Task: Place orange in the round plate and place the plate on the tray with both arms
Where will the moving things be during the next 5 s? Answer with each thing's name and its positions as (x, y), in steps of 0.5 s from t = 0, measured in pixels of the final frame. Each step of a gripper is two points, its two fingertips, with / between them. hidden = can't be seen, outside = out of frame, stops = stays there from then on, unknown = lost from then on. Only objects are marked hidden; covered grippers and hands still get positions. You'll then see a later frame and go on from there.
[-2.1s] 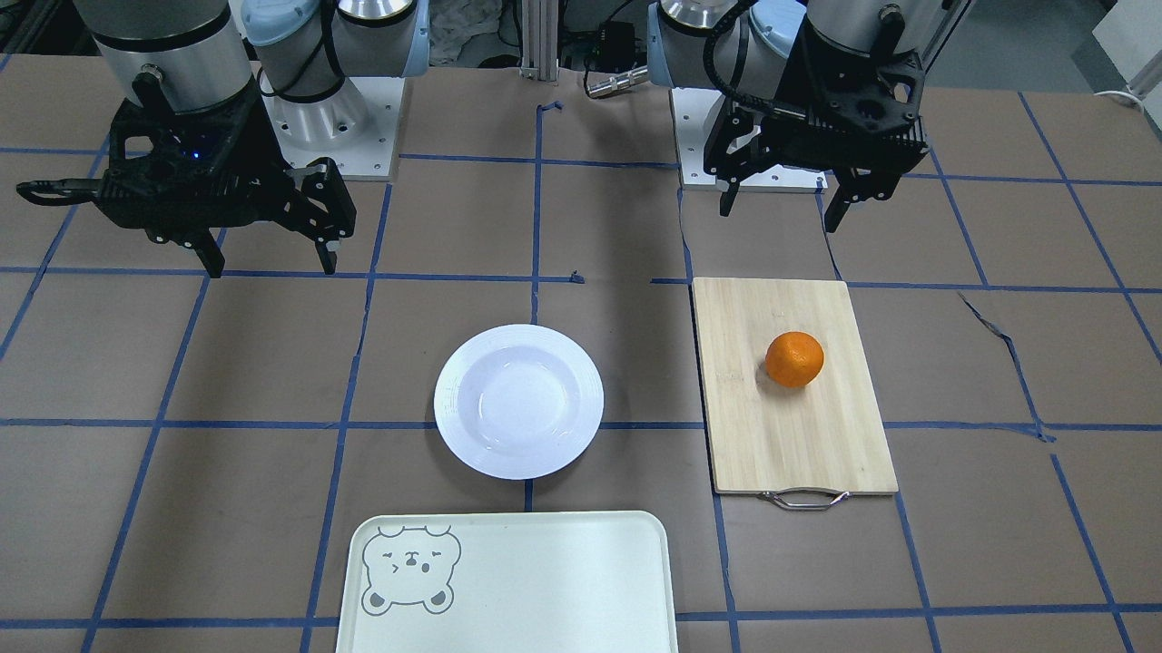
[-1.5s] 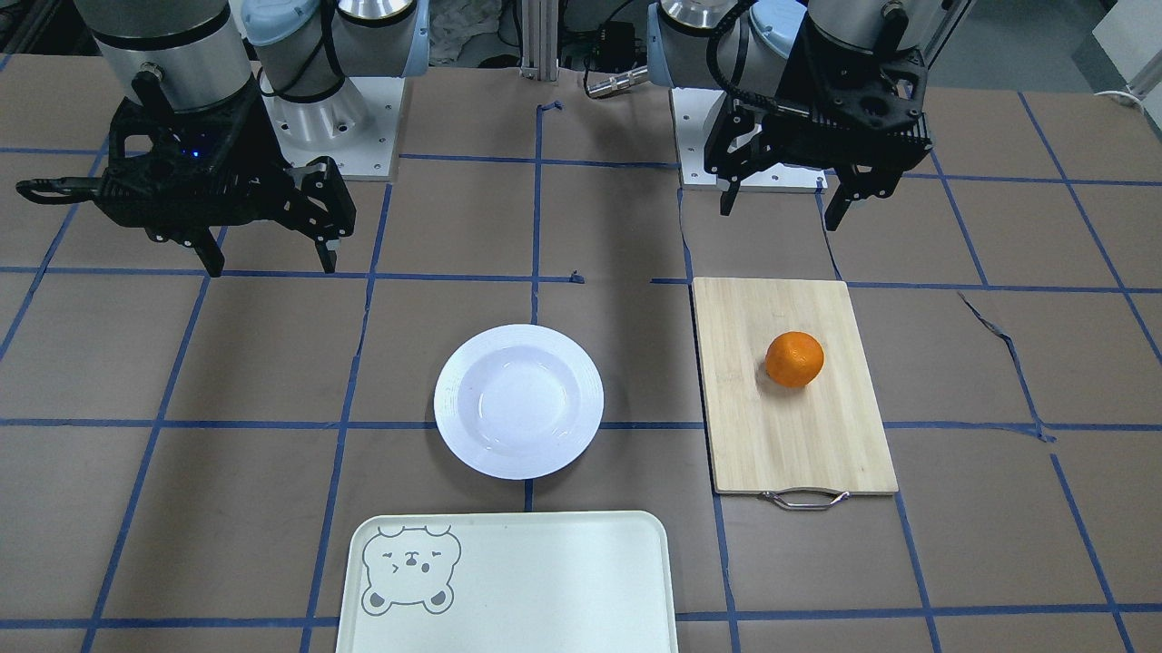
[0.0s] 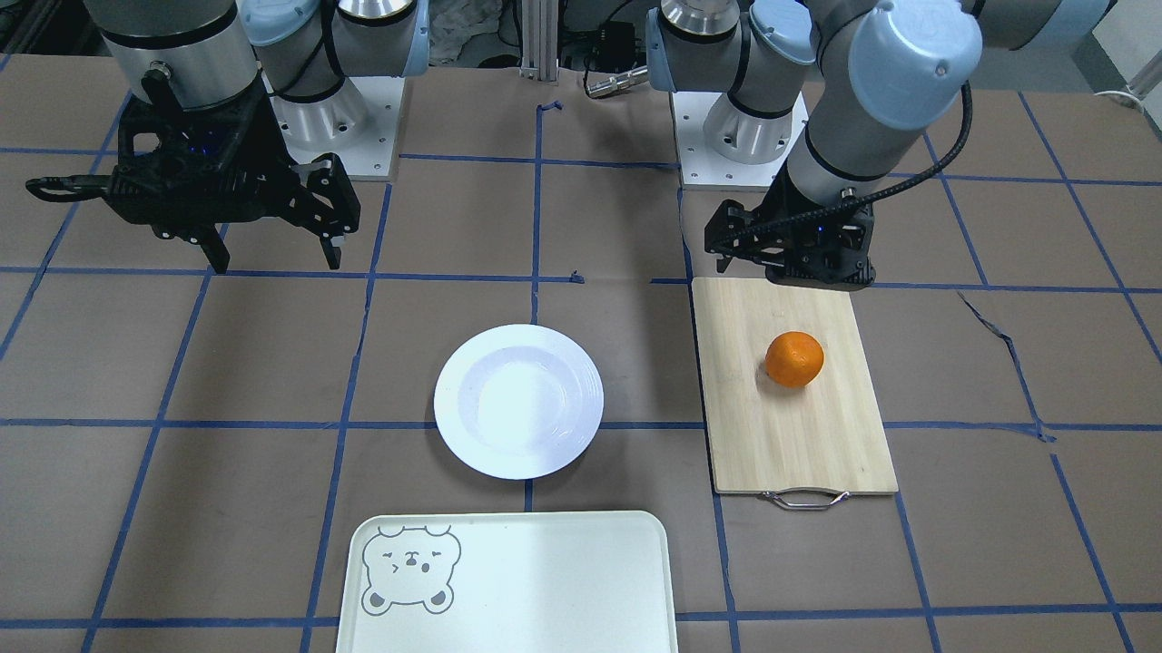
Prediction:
orange: (793, 359) (793, 359) (793, 359) (793, 362) (763, 367) (695, 371) (628, 376) (567, 380) (532, 382) stops
robot's left gripper: (798, 272)/(723, 265) (815, 310)/(746, 309) (830, 335)/(766, 337) (827, 356)/(771, 353) (822, 364)/(774, 360) (768, 368)/(719, 371) (671, 360)/(623, 372) (592, 368)/(544, 382) (556, 370)/(508, 383) (564, 367)/(501, 383) (596, 358)/(527, 368)
robot's right gripper: (333, 264)/(230, 268) (330, 263)/(227, 267) (330, 263)/(228, 266) (332, 263)/(229, 266) (333, 263)/(230, 266) (333, 262)/(231, 266) (336, 262)/(233, 266) (335, 262)/(233, 266) (333, 262)/(231, 266) (317, 276)/(217, 279) (346, 332)/(260, 337)

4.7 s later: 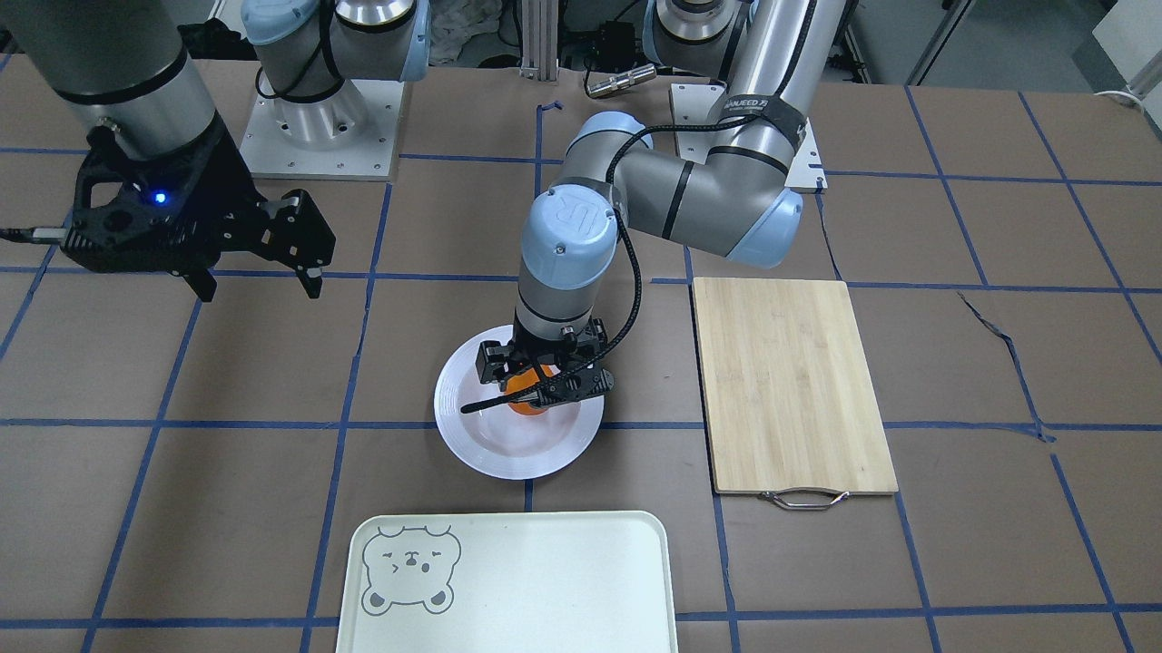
orange: (530, 385) (530, 385) (530, 385) (530, 385) (530, 385) (530, 386) (535, 409) (540, 432) (545, 457) (539, 543) (535, 620)
white round plate: (517, 401) (517, 401) (517, 401) (517, 401) (517, 401) (517, 402) (512, 419) (508, 437) (503, 456) (498, 526) (495, 590)
robot's left gripper: (570, 368)/(505, 383) (609, 340)/(537, 347) (635, 263)/(557, 264) (658, 220)/(572, 219) (765, 237)/(678, 238) (829, 261)/(739, 258) (833, 275)/(737, 270) (852, 253)/(751, 249) (838, 226)/(742, 224) (828, 227)/(735, 223) (829, 238)/(737, 238)
robot's right gripper: (315, 291)/(219, 294) (365, 345)/(285, 349) (430, 376)/(367, 384) (472, 374)/(414, 386) (487, 377)/(432, 389) (489, 381)/(443, 391) (479, 394)/(469, 395) (472, 406)/(469, 406) (456, 436)/(452, 436) (442, 493)/(439, 492) (445, 590)/(442, 589)

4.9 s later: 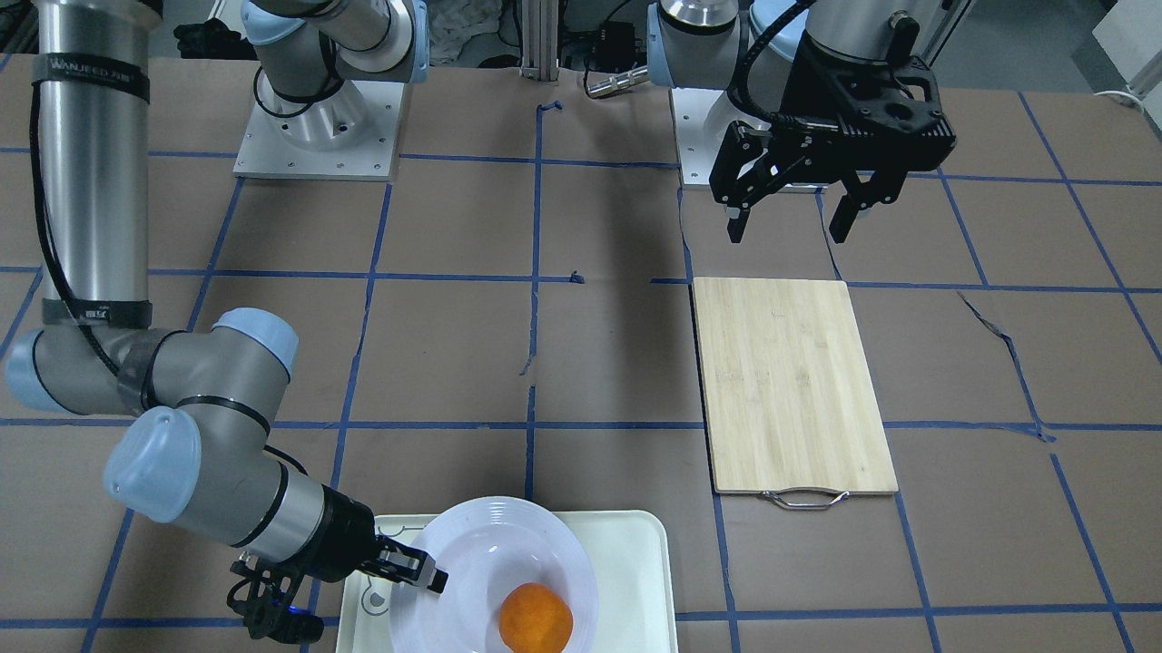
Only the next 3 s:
white round plate: (494, 588) (505, 604) (499, 610) stops
robot's right gripper: (444, 583)/(441, 582) (448, 605)/(443, 604) (420, 615)/(391, 608) (327, 549)/(282, 540) (278, 380)/(215, 379) (304, 262)/(208, 266) (293, 247)/(193, 252)

